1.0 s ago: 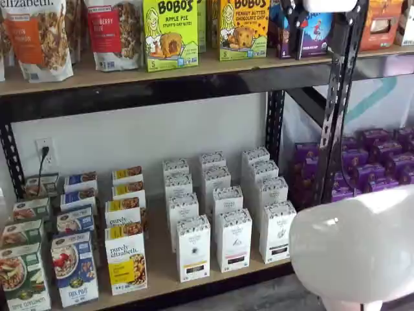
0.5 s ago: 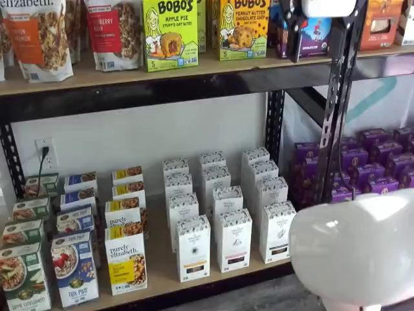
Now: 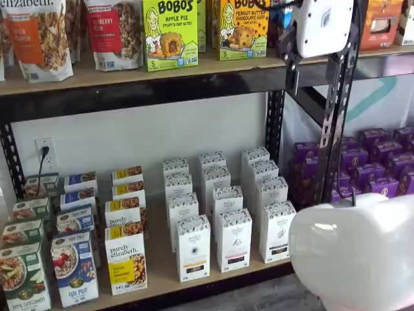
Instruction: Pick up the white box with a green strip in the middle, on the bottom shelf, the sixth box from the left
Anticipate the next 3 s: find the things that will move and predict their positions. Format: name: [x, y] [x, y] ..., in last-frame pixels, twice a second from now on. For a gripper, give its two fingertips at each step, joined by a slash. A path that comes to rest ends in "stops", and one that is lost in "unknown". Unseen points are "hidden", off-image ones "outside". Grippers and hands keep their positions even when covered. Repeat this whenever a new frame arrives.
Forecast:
white robot gripper with black fingers: [295, 95]/[331, 88] [289, 126]/[324, 119] [285, 156]/[318, 148] [276, 184]/[307, 176] [267, 207]/[297, 201] [265, 220]/[293, 214] [262, 226]/[290, 219]

